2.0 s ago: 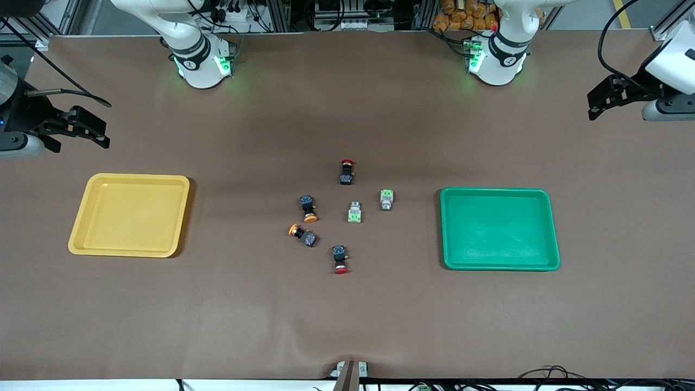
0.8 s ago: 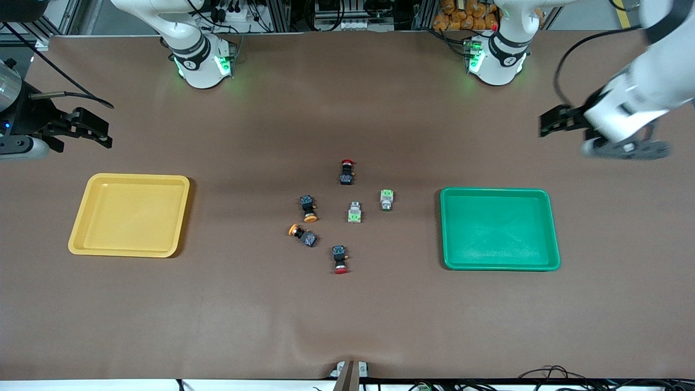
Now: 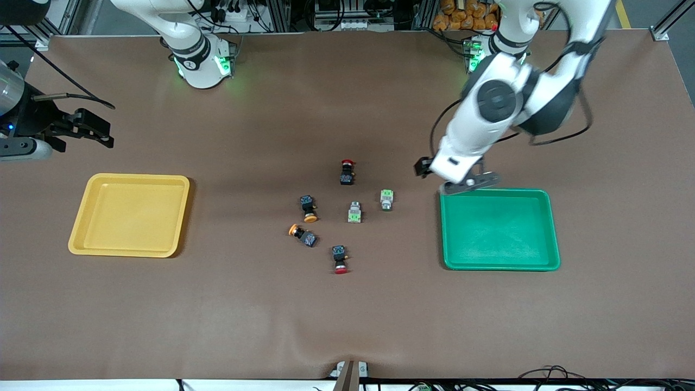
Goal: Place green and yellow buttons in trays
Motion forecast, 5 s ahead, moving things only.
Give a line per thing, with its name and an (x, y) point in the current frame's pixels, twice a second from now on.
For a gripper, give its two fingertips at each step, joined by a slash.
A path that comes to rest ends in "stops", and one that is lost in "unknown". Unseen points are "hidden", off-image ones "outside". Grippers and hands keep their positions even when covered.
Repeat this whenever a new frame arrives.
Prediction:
green button: (387, 200) (387, 200) hidden hidden hidden (476, 212) (505, 219) (512, 221) stops
robot's left gripper: (424, 176)/(456, 169) (391, 192)/(419, 189) (377, 195)/(404, 194) (374, 198)/(398, 198) (391, 206)/(403, 205) (476, 216)/(489, 212) (507, 219)/(519, 214) (505, 227)/(530, 218) (445, 221)/(473, 211) (385, 212)/(412, 206) (360, 216)/(381, 213)
robot's right gripper: (67, 148)/(111, 144) (71, 149)/(114, 145) (87, 159)/(128, 156) (129, 181)/(165, 182) (174, 193)/(208, 195) (216, 198)/(249, 197) (259, 203)/(291, 199) (269, 208)/(299, 203) (280, 206)/(308, 201) (292, 206)/(319, 201) (300, 209)/(323, 204)

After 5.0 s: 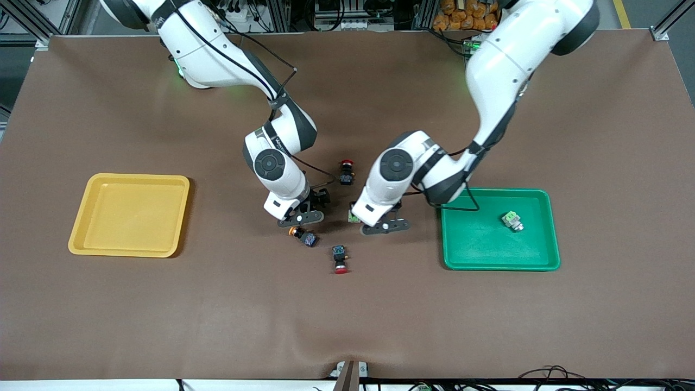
green button: (354, 213) hidden hidden hidden hidden (432, 239) (470, 245) (504, 252) (524, 252) (528, 250) (516, 244)
yellow button with black body: (308, 209) (306, 208) (277, 202) (244, 201) (199, 202) (155, 203) (137, 205) (130, 207) stops
robot's left gripper: (360, 216)/(381, 213) (350, 217)/(370, 215) (343, 216)/(363, 215) (347, 219)/(359, 218) (376, 241)/(390, 238) (425, 242)/(439, 236) (467, 252)/(480, 245) (498, 259)/(511, 252) (518, 259)/(532, 254) (524, 256)/(537, 252) (509, 249)/(522, 246)
robot's right gripper: (300, 209)/(323, 204) (302, 207)/(314, 204) (274, 196)/(286, 194) (240, 196)/(253, 193) (191, 201)/(203, 196) (151, 200)/(161, 192) (136, 204)/(143, 196) (127, 212)/(136, 200) (118, 213)/(130, 195) (138, 223)/(154, 204) (187, 256)/(207, 235)

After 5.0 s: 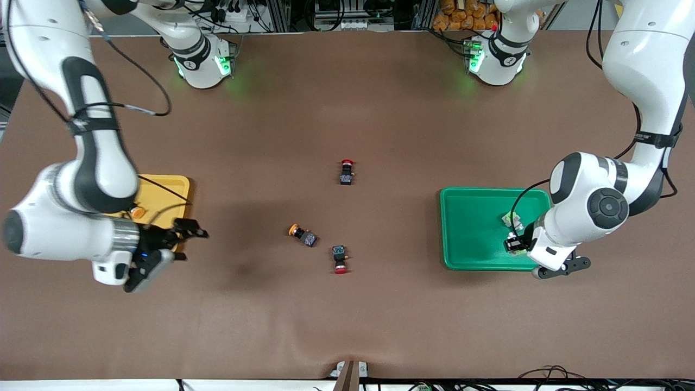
green button: (516, 244) (507, 240) (500, 238) (492, 235) (486, 233) stops
yellow button with black body: (303, 235) (303, 235) (303, 235) (303, 235) (303, 235) (305, 235) (301, 237) (276, 232) (233, 222) (176, 214) (155, 207)
robot's left gripper: (509, 249)/(522, 246) (500, 245)/(512, 242) (494, 243)/(506, 240) (482, 238)/(495, 236) (479, 237)/(491, 234) (478, 235)/(490, 233) (477, 236)/(494, 233) (503, 235)/(535, 227) (547, 232)/(585, 223) (573, 216)/(615, 204) (593, 189)/(637, 181)
robot's right gripper: (188, 257)/(208, 236) (254, 270)/(278, 248) (264, 267)/(287, 247) (275, 257)/(296, 239) (293, 241)/(314, 225) (305, 240)/(322, 227) (300, 244)/(311, 235) (275, 231)/(284, 223) (233, 224)/(242, 217) (169, 217)/(177, 209) (146, 208)/(154, 202)

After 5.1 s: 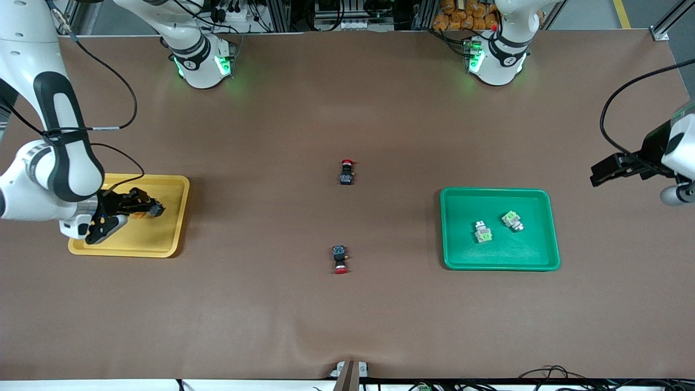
yellow button with black body: (151, 206) (162, 204) stops
robot's left gripper: (595, 184)/(639, 177) (602, 168)/(649, 162) (596, 156)/(644, 150) (594, 137)/(639, 130) (587, 137)/(632, 131) stops
robot's right gripper: (146, 208)/(154, 202) (158, 206)/(165, 201) (148, 211)/(163, 197) (137, 238)/(157, 219) (118, 262)/(146, 245) (95, 279)/(127, 257) (70, 286)/(110, 259) (57, 284)/(100, 257) (47, 218)/(91, 199) (33, 168)/(80, 157) (31, 134)/(79, 126)

